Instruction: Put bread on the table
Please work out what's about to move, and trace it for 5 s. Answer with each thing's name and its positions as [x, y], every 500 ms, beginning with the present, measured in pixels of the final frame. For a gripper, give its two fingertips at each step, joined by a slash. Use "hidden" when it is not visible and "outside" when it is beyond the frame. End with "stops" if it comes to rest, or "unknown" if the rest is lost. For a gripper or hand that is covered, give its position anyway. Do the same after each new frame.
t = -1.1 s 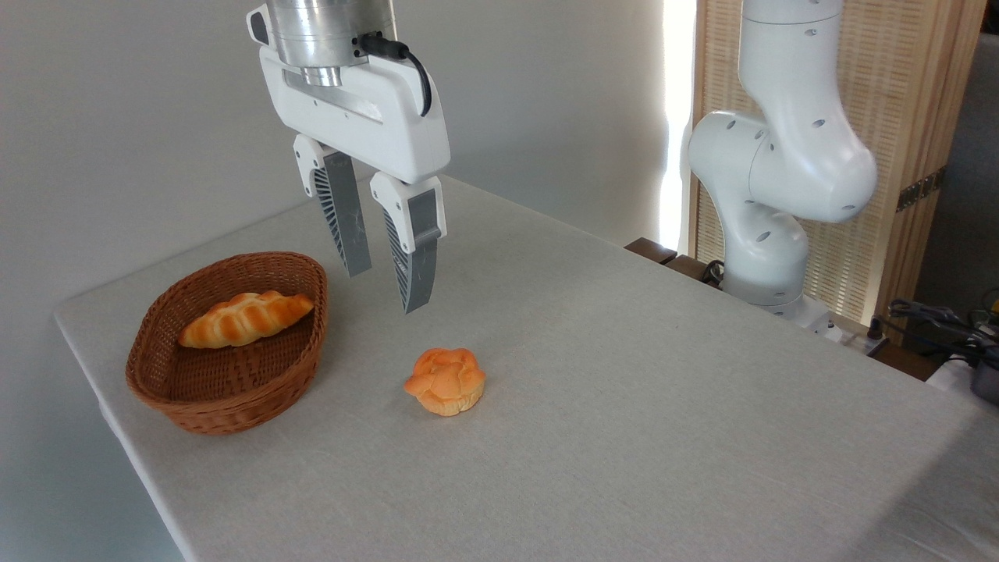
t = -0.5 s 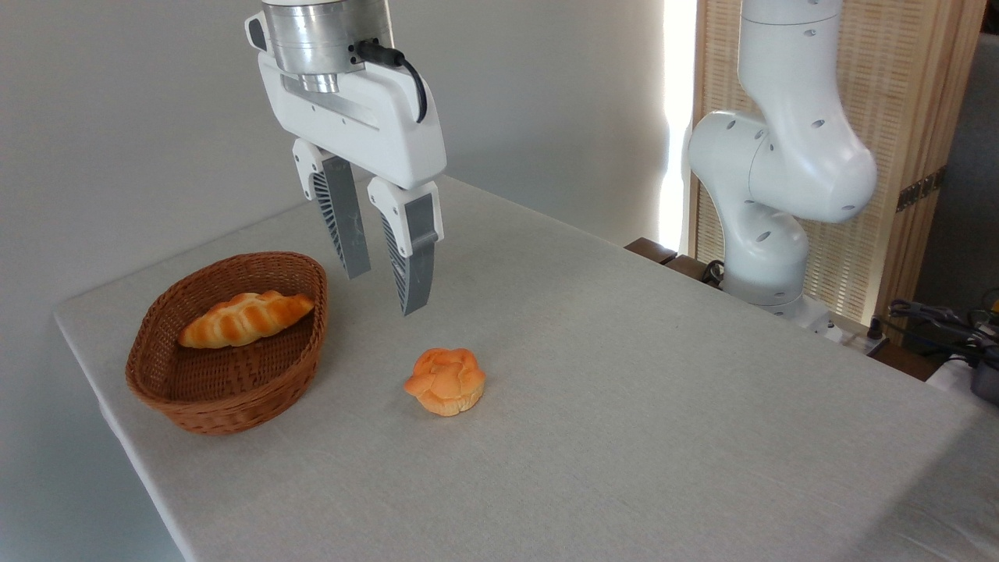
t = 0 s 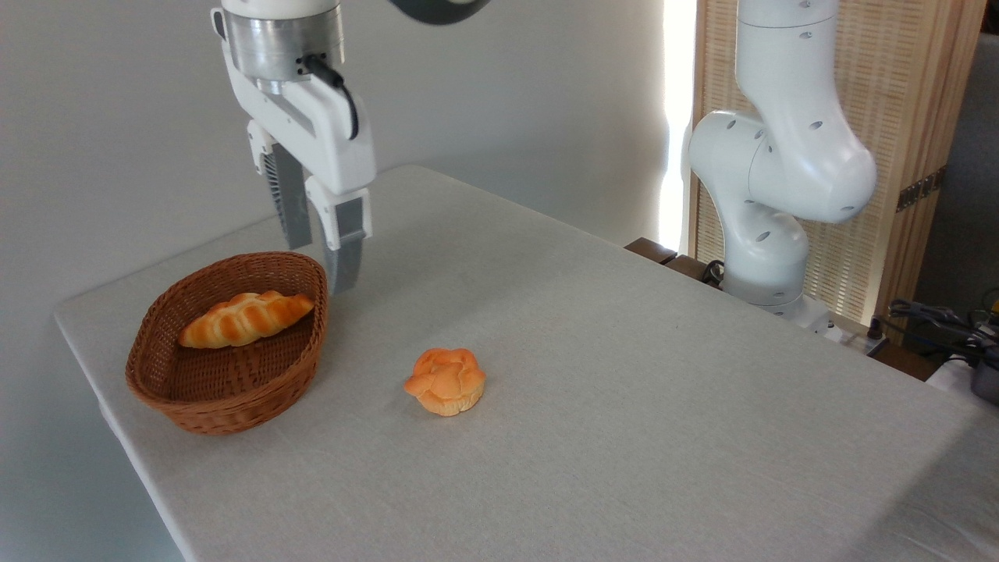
golden croissant: [245, 320] [245, 320] [245, 320] [245, 320] [243, 320] [243, 319] [242, 313] [280, 286] [377, 269] [442, 286] [449, 303]
white gripper with gray fingers: [342, 290]/[300, 245] [259, 295]/[229, 244] [256, 316]/[232, 270] [253, 336]/[234, 296] [256, 342]/[239, 309] [254, 340]/[239, 310] [249, 327]/[242, 311] [287, 298]/[279, 283] [380, 283]/[369, 269] [444, 302]/[431, 287] [445, 310]/[424, 287]

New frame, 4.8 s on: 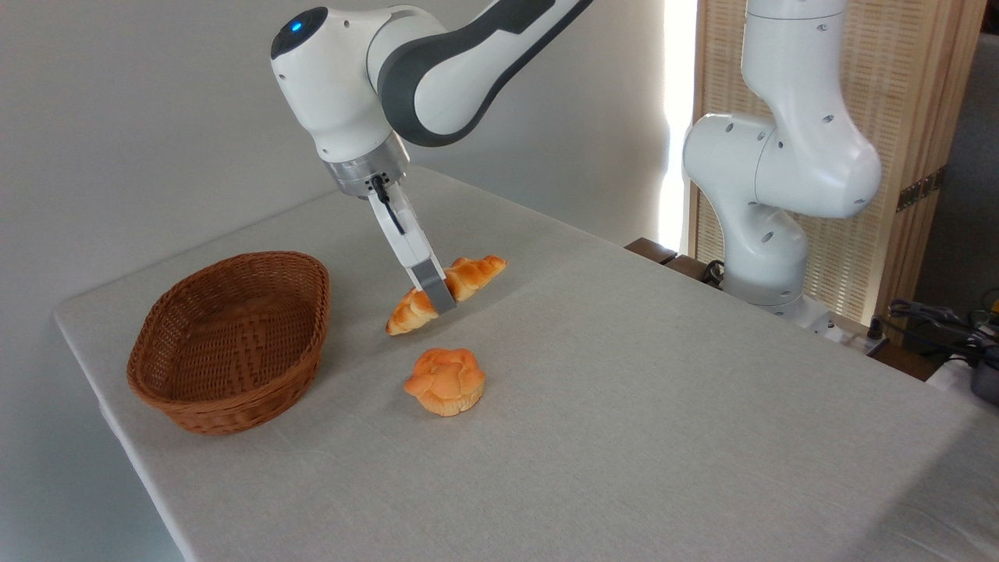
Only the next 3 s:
golden croissant: [445, 293] [456, 318] stops
white gripper with gray fingers: [446, 309]/[432, 293] [443, 312]/[412, 278] [376, 289]/[341, 247] [410, 312]/[360, 270] [421, 302]/[367, 264] stops

